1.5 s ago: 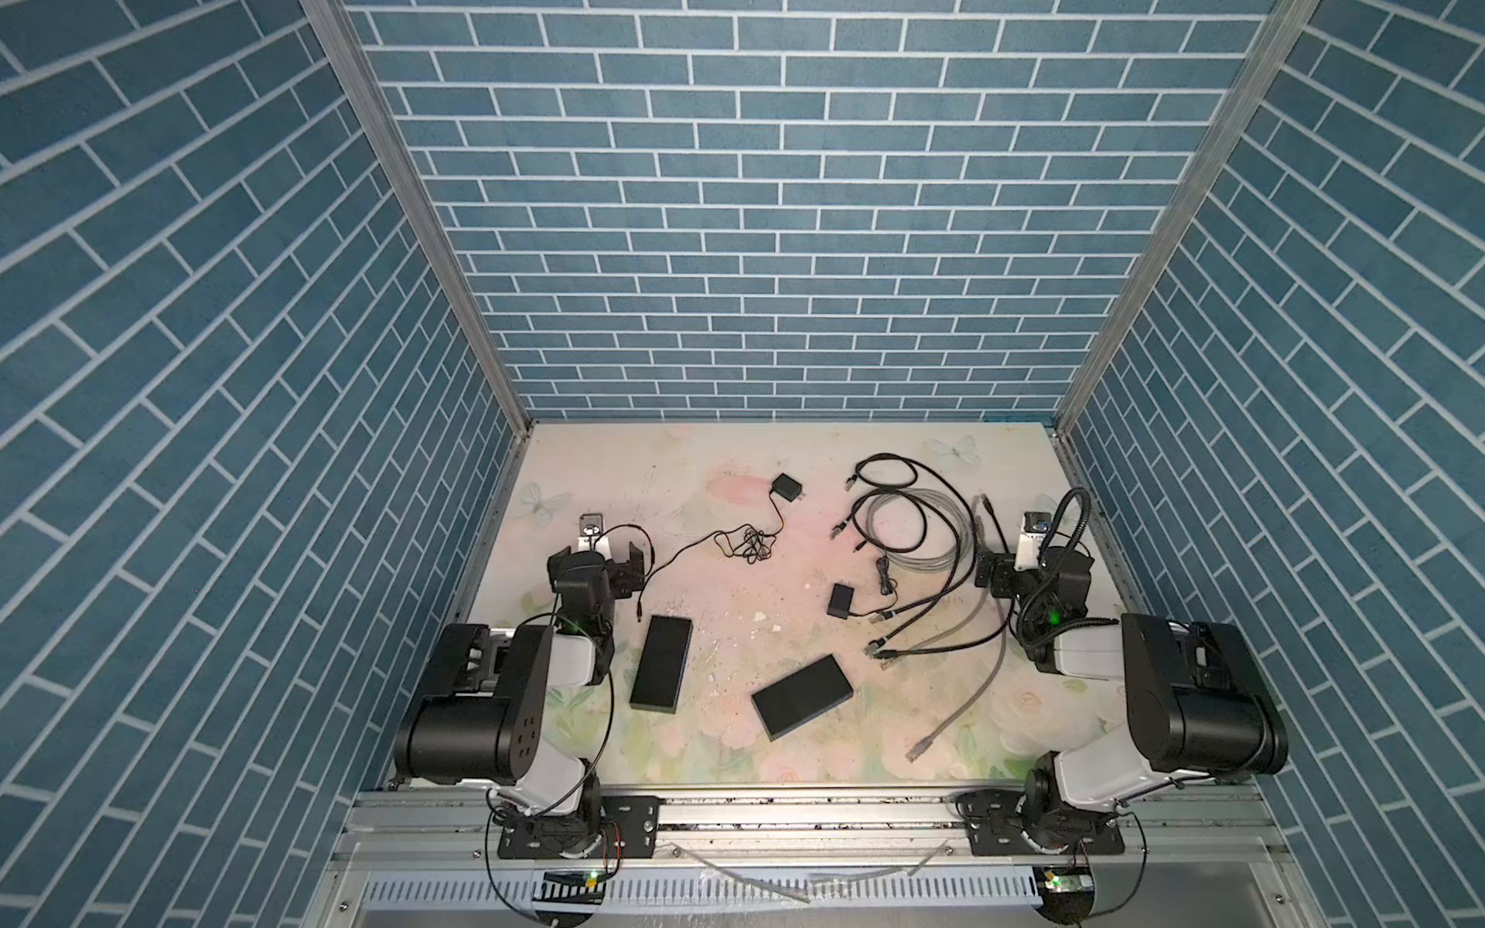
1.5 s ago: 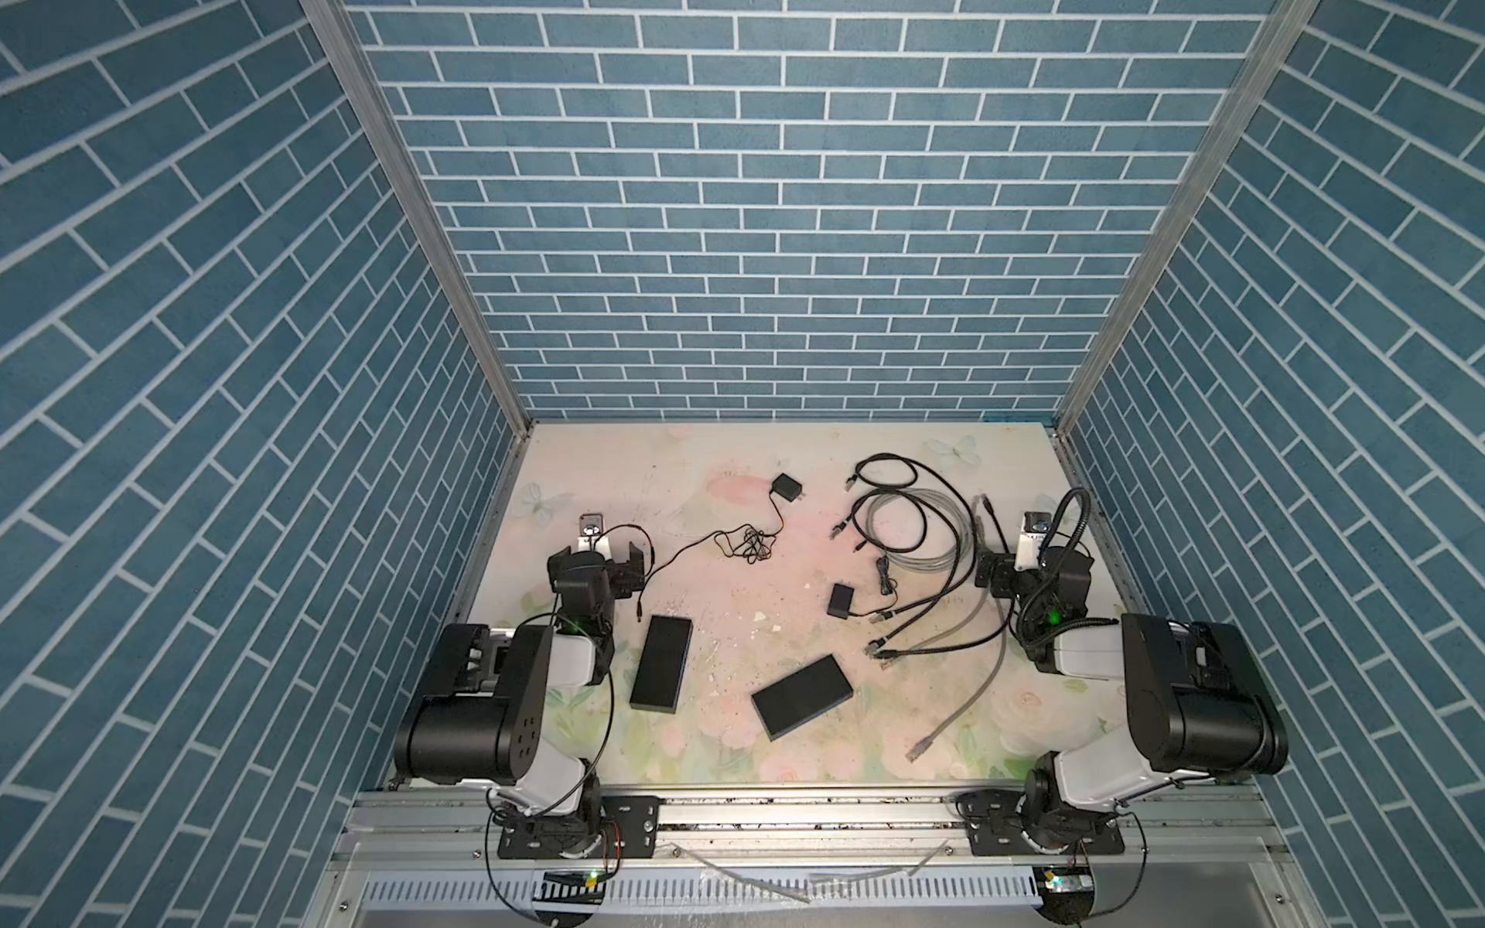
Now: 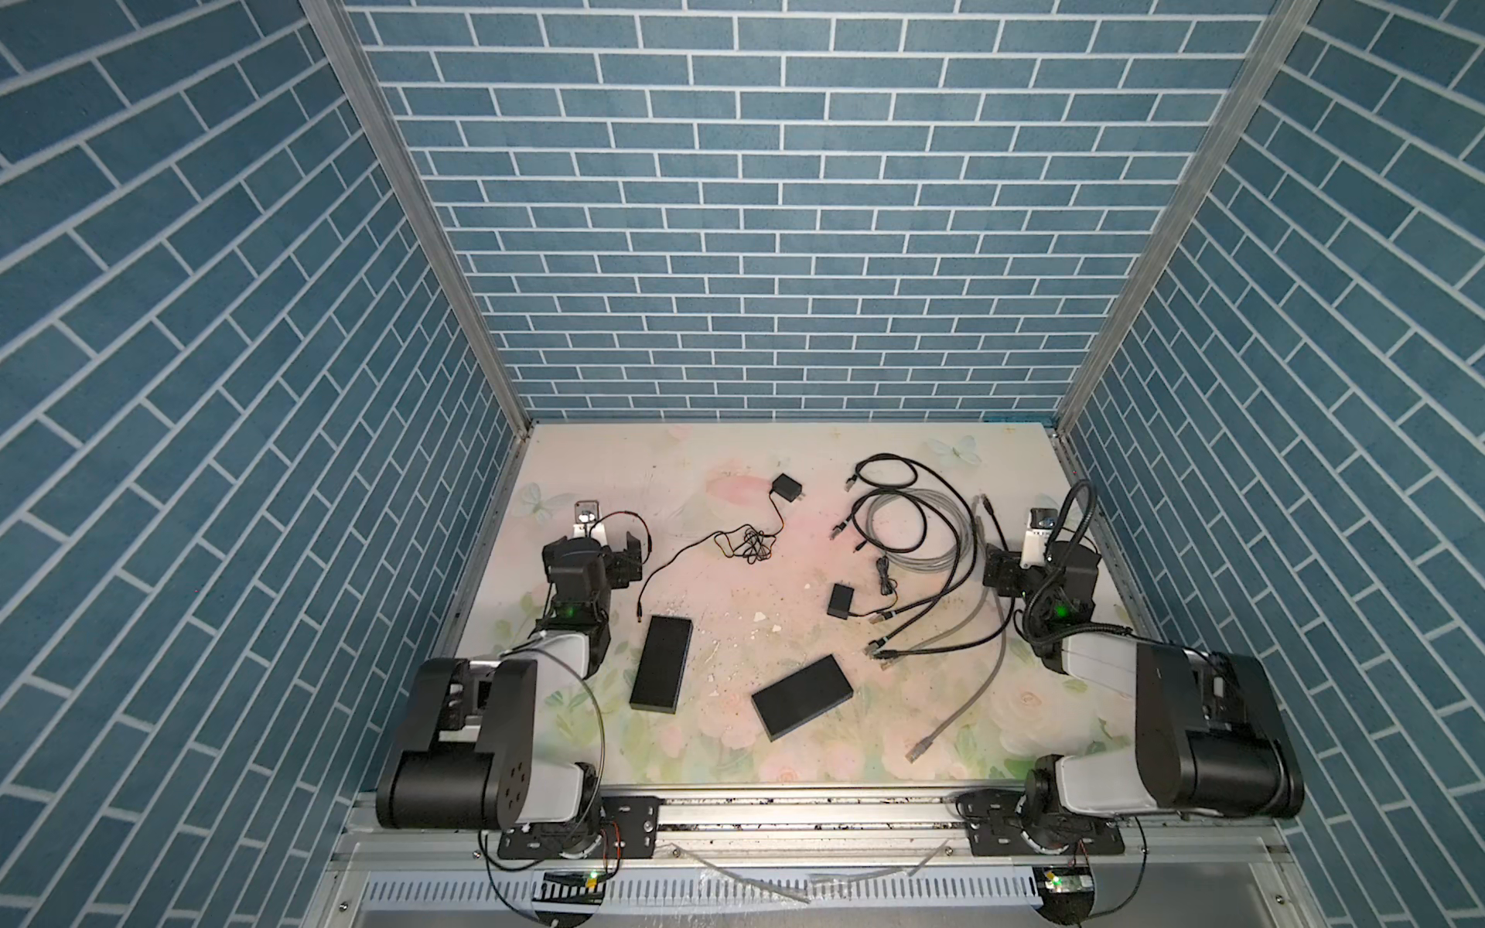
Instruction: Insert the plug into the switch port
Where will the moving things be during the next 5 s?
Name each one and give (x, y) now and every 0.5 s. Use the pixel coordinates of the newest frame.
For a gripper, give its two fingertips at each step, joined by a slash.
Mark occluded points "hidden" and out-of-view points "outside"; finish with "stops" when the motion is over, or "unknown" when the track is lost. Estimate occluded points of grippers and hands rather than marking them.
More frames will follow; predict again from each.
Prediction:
robot's left gripper: (567, 539)/(626, 535) (598, 524)/(657, 520) (679, 539)/(735, 546) (737, 539)/(786, 557) (755, 516)/(802, 539) (757, 505)/(803, 530) (751, 526)/(794, 557) (760, 521)/(800, 558) (773, 524)/(808, 567) (801, 531)/(822, 569) (817, 532)/(833, 563)
robot's right gripper: (992, 546)/(1041, 550) (978, 520)/(1024, 530) (920, 539)/(949, 546) (884, 548)/(901, 551) (869, 550)/(884, 552) (867, 560)/(881, 561) (867, 559)/(876, 558) (869, 562)/(871, 561) (861, 553)/(863, 552) (849, 552)/(850, 551) (844, 548)/(846, 547)

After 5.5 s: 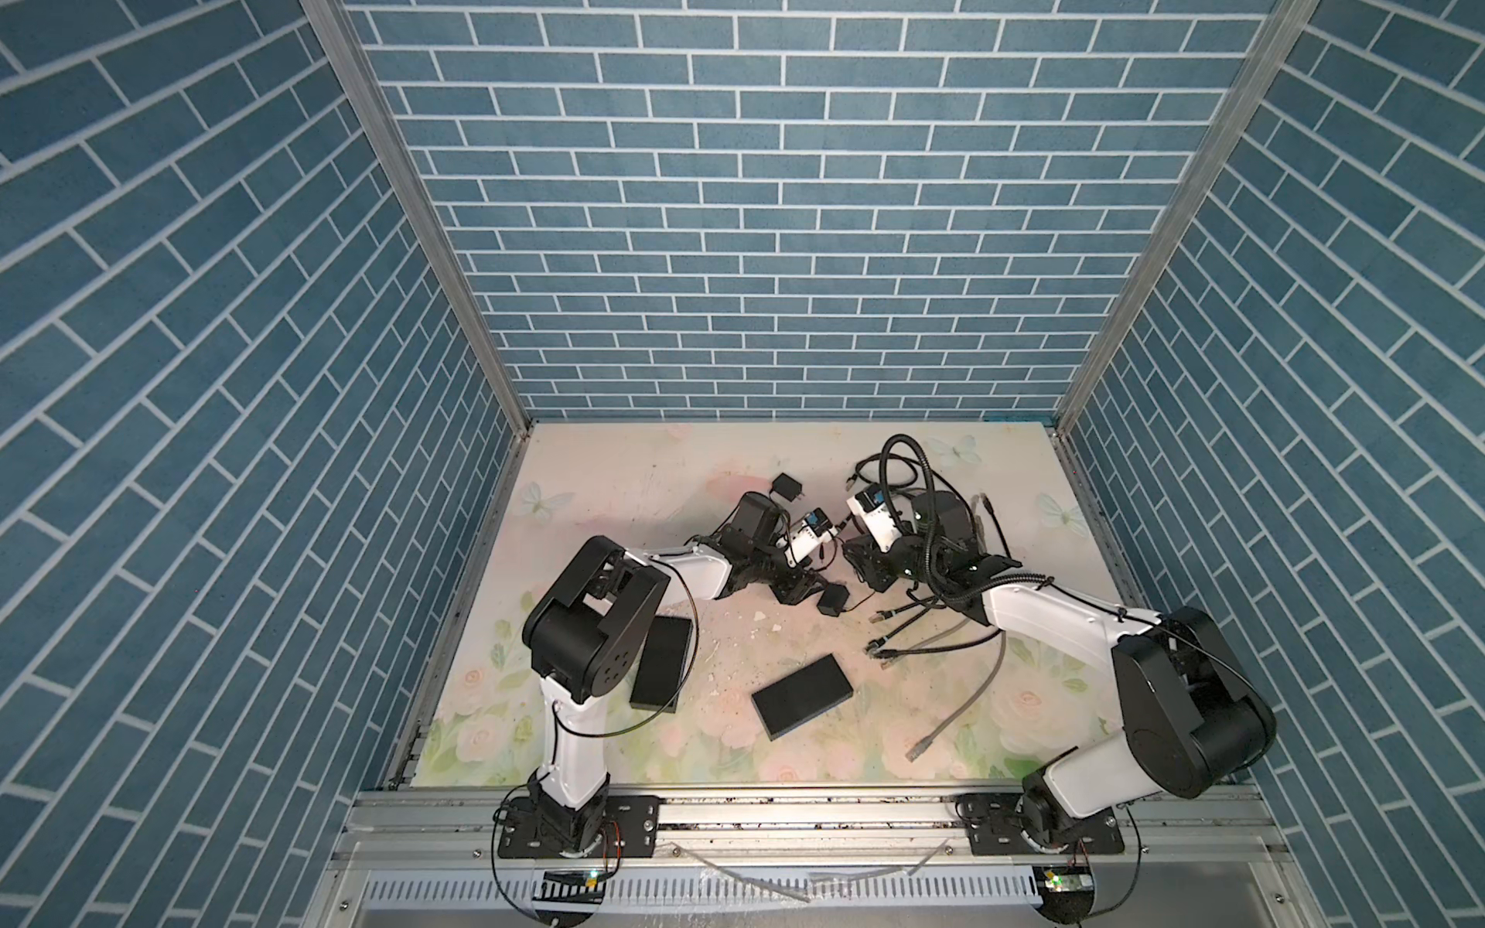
robot's left gripper: (811, 563)/(827, 585) (816, 539)/(833, 561) (821, 539)/(832, 553) (824, 549)/(826, 552) (816, 558)/(819, 561) (815, 552)/(818, 554) (821, 548)/(824, 550) (823, 551)/(826, 553) (812, 556)/(831, 573) stops
robot's right gripper: (845, 547)/(846, 546) (846, 545)/(847, 544) (846, 546)/(848, 545) (850, 546)/(851, 545) (859, 547)/(865, 544) (842, 543)/(854, 545) (823, 542)/(833, 546) (821, 541)/(827, 544) (818, 542)/(818, 542) stops

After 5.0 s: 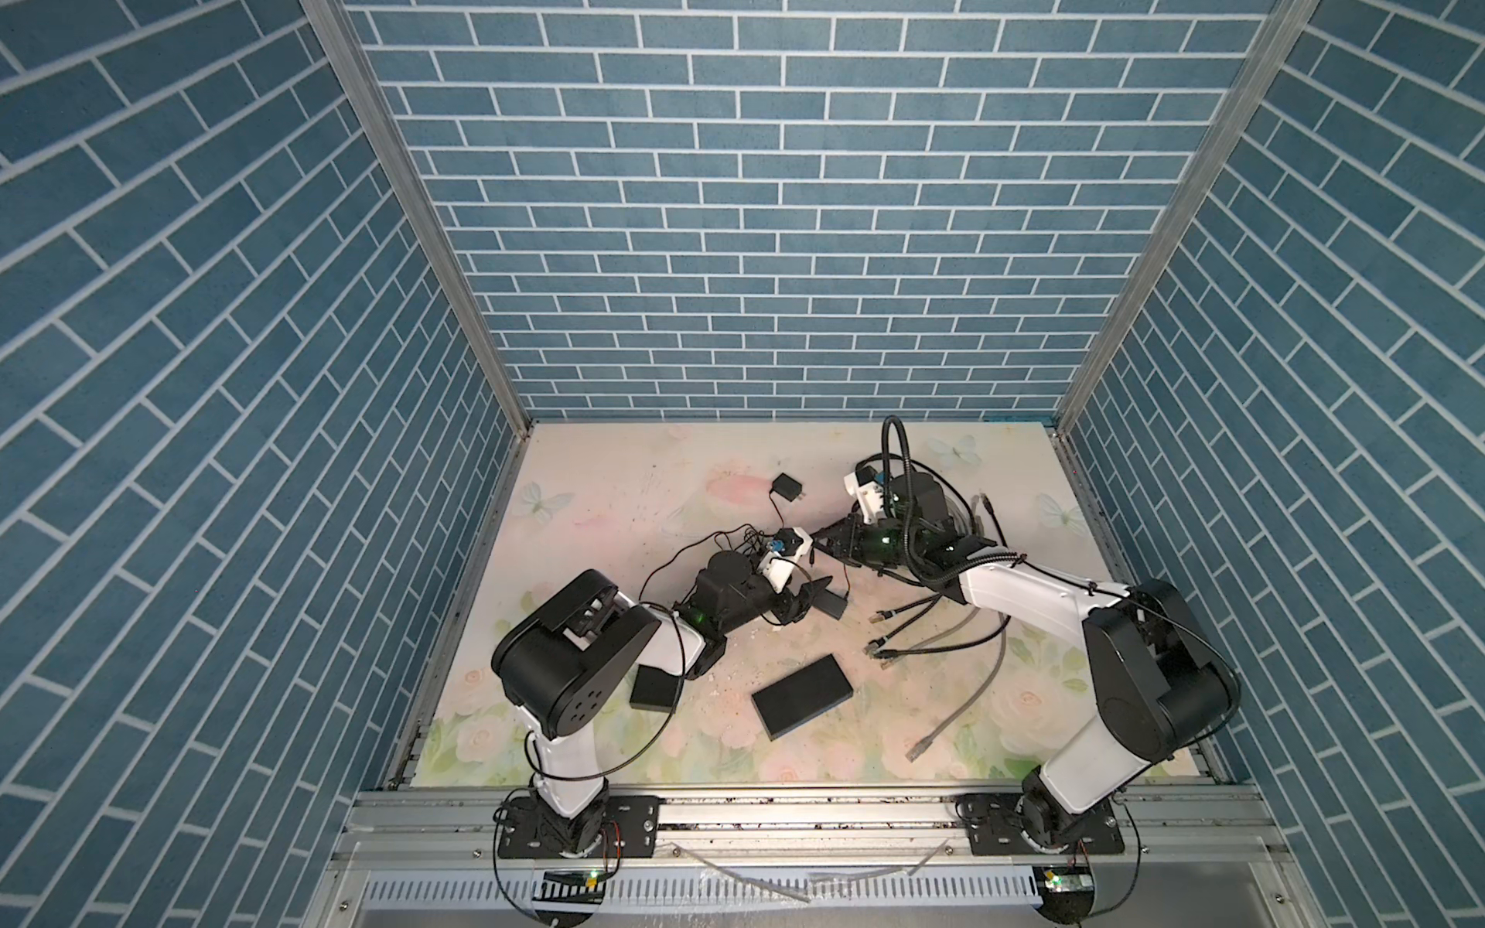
robot's left gripper: (805, 552)/(830, 579) (807, 550)/(823, 566) (815, 557)/(819, 561) (816, 562)/(817, 564) (819, 566)/(820, 567) (821, 566)/(823, 568) (822, 567)/(823, 568) (807, 540)/(845, 574) (772, 536)/(821, 556) (774, 602)/(820, 635) (788, 640)/(816, 696)
robot's right gripper: (811, 538)/(811, 538) (813, 534)/(813, 534) (812, 532)/(812, 532) (813, 536)/(814, 536) (825, 548)/(833, 550) (818, 555)/(826, 556) (818, 550)/(819, 550) (824, 550)/(825, 550) (856, 535)/(857, 535) (872, 551)/(874, 551) (874, 559)/(875, 559)

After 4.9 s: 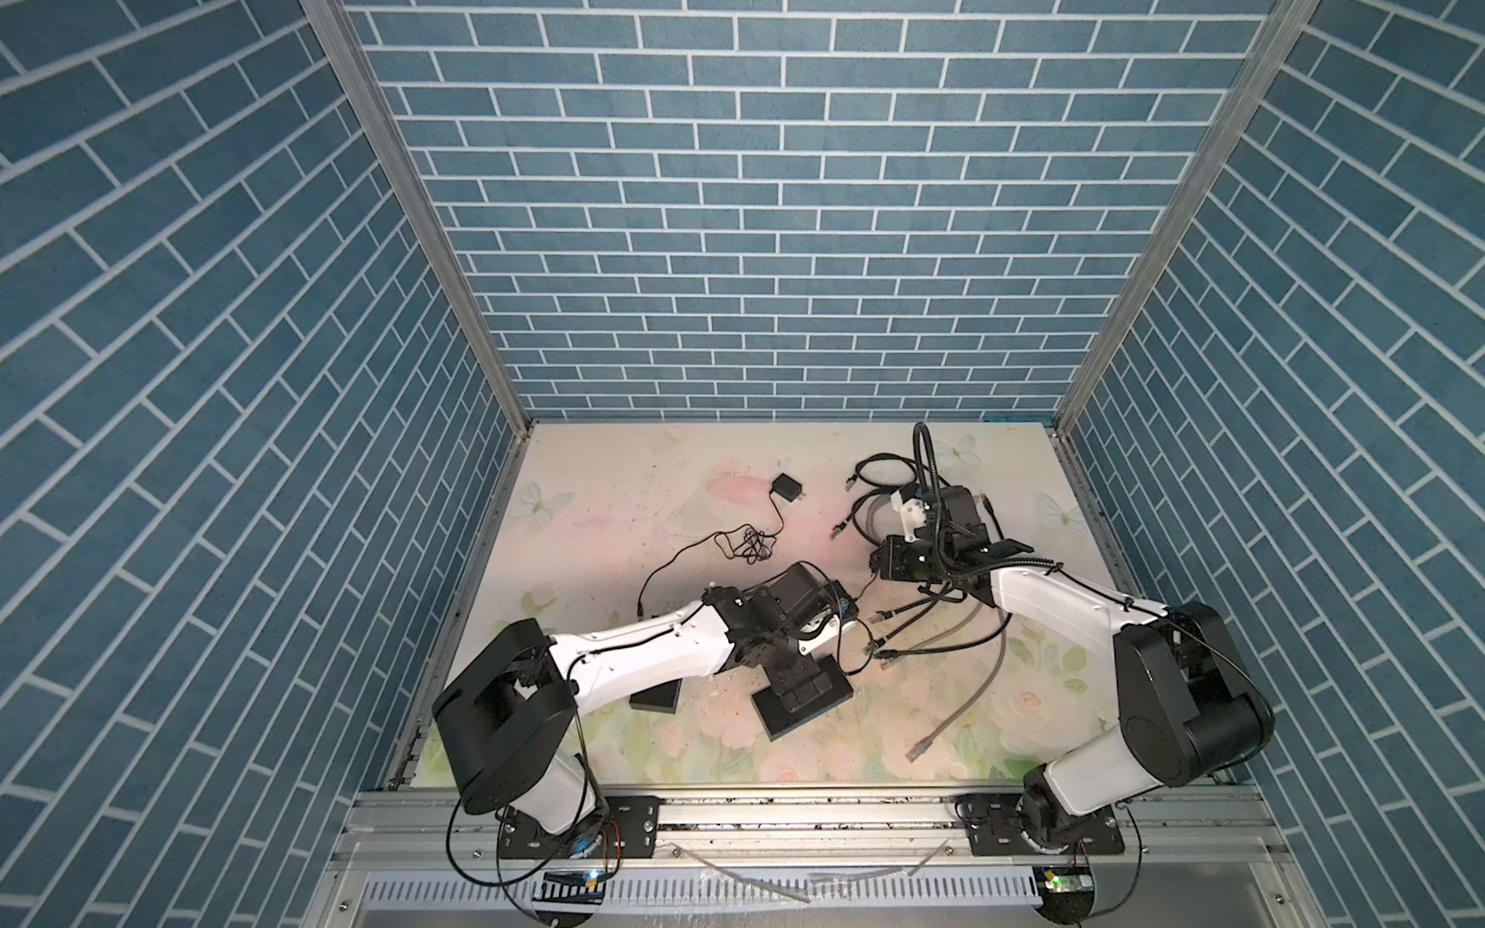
black network switch: (803, 696) (803, 696) (803, 696) (802, 670) (801, 645) (803, 608) (810, 585) stops
robot's left gripper: (790, 634)/(819, 690) (798, 659)/(825, 714) (798, 664)/(825, 713) (793, 657)/(814, 694) (802, 615)/(825, 652) (797, 571)/(823, 606) (804, 558)/(828, 593) stops
robot's right gripper: (874, 557)/(875, 557) (873, 561)/(874, 561) (874, 563)/(875, 564) (872, 565)/(873, 565) (863, 557)/(864, 557) (854, 541)/(855, 541) (849, 531)/(849, 531) (841, 537)/(842, 537) stops

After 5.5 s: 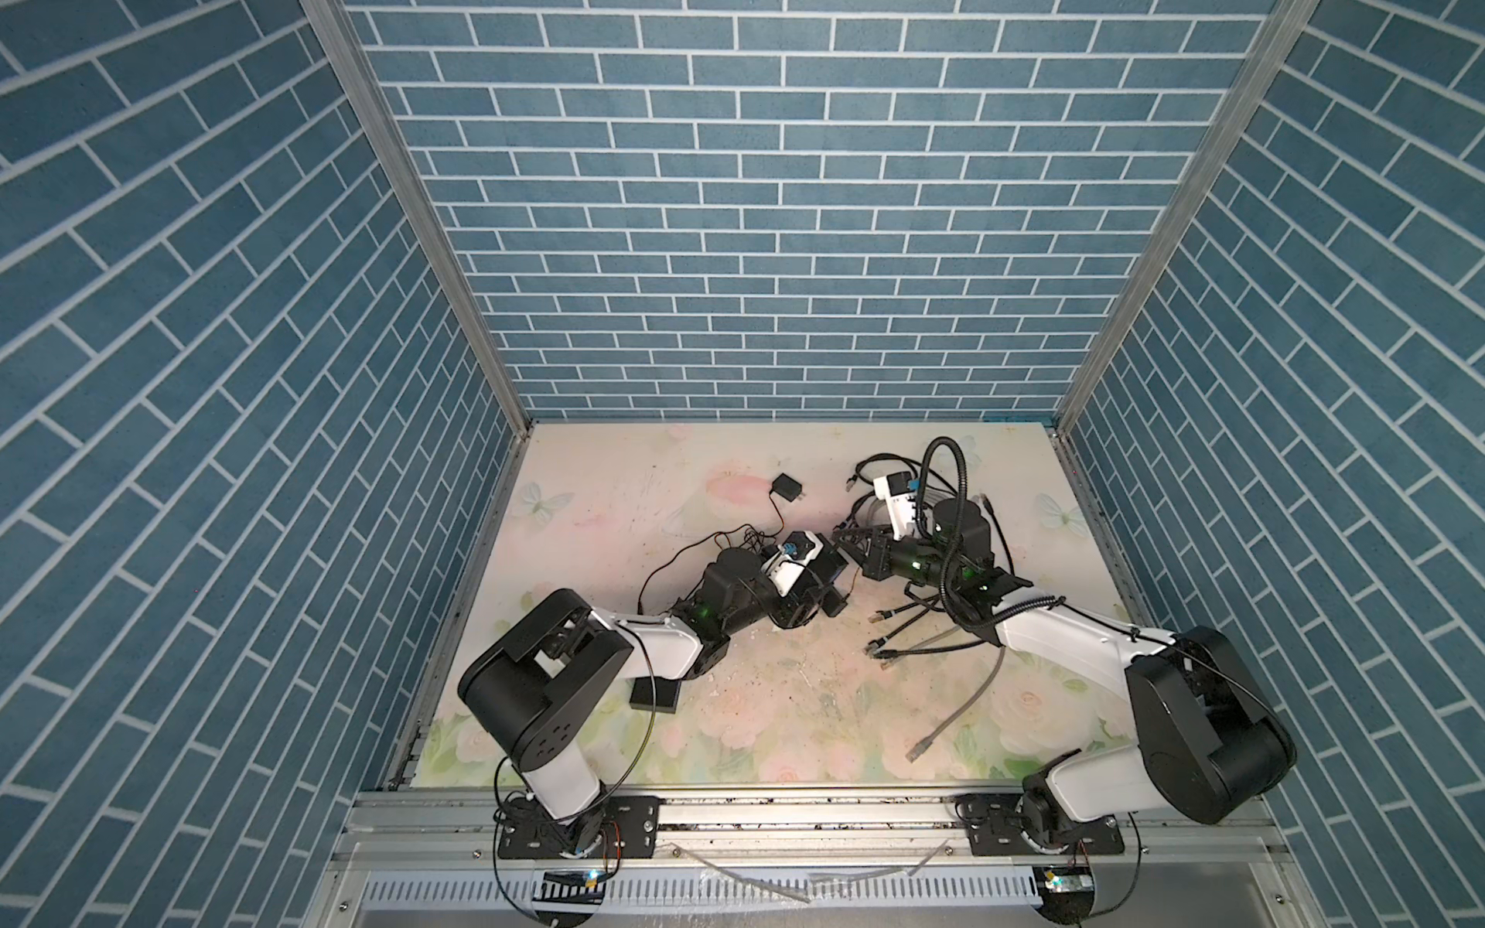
black network switch: (807, 582) (803, 578) (789, 593) (770, 630) (760, 655) (771, 654) stops
robot's left gripper: (805, 552)/(832, 582) (805, 540)/(831, 571) (785, 558)/(814, 587) (756, 594)/(788, 619) (752, 637)/(783, 660) (775, 628)/(807, 652) (772, 629)/(806, 655) (757, 599)/(799, 629) (746, 573)/(798, 597) (732, 561)/(783, 574) (738, 559)/(788, 575)
robot's right gripper: (834, 537)/(835, 537) (830, 528)/(831, 528) (824, 547)/(827, 546) (846, 560)/(858, 559) (854, 553)/(868, 552) (856, 551)/(870, 551) (860, 554)/(875, 553) (880, 543)/(897, 537) (893, 532)/(914, 520) (903, 578)/(917, 559) (908, 620)/(915, 604)

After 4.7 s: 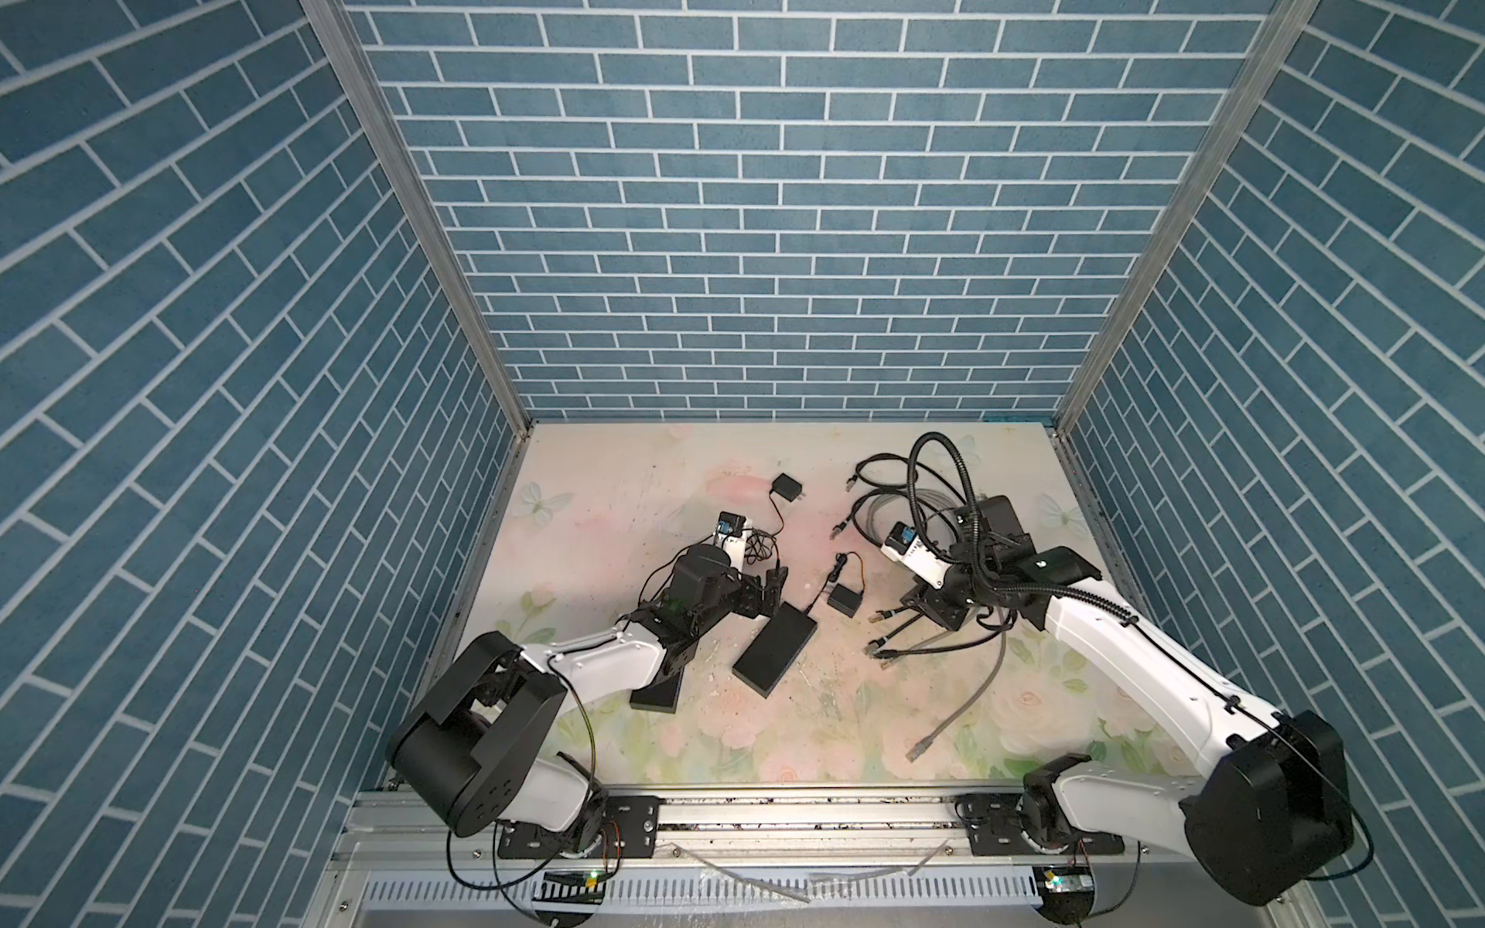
robot's left gripper: (734, 556)/(785, 571) (736, 559)/(786, 575) (732, 561)/(783, 577) (729, 566)/(780, 582) (728, 567)/(779, 583) (726, 570)/(777, 589) (731, 569)/(779, 596) (726, 567)/(775, 595) (728, 567)/(777, 595) (734, 565)/(781, 595) (755, 572)/(795, 614)
robot's right gripper: (906, 601)/(917, 582) (907, 628)/(912, 613) (895, 645)/(898, 634) (895, 653)/(897, 643) (893, 655)/(894, 650) (895, 650)/(895, 647) (896, 643)/(897, 632) (918, 653)/(920, 640) (916, 655)/(917, 644) (912, 652)/(912, 651) (904, 626)/(904, 625)

